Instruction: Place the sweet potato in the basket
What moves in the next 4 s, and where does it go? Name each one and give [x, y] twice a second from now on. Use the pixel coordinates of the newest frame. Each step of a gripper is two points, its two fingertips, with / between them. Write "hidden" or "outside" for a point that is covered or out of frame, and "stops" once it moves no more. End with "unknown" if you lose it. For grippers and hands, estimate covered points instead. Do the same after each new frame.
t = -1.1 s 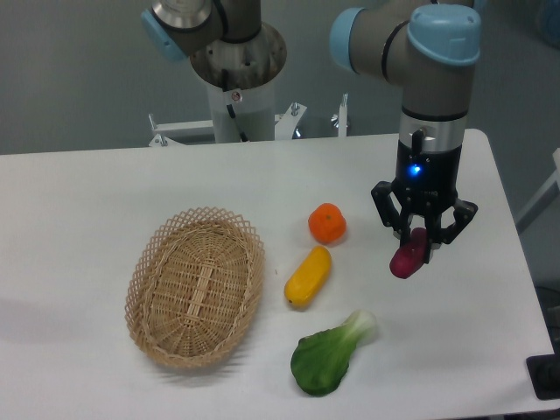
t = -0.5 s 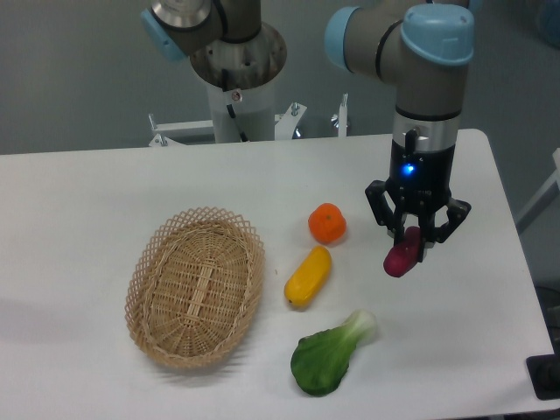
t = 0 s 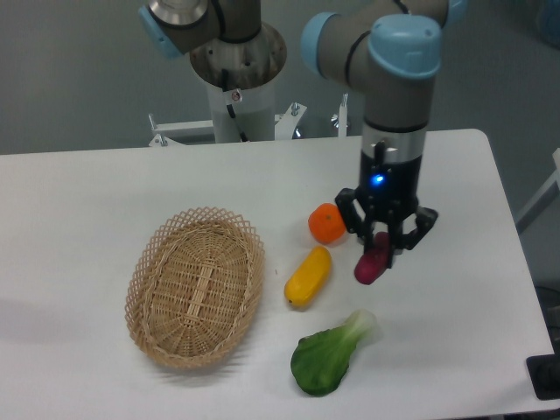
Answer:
purple sweet potato: [373, 258] [297, 265] [223, 267] [193, 273] [190, 276] stops
gripper: [386, 262]/[371, 258] [316, 264]/[304, 261] [227, 262]/[216, 258] [201, 277]/[190, 273] [200, 282]/[190, 275] [210, 288]/[179, 268] [231, 283]/[188, 267] [322, 251]/[274, 238] [445, 199]/[398, 175]

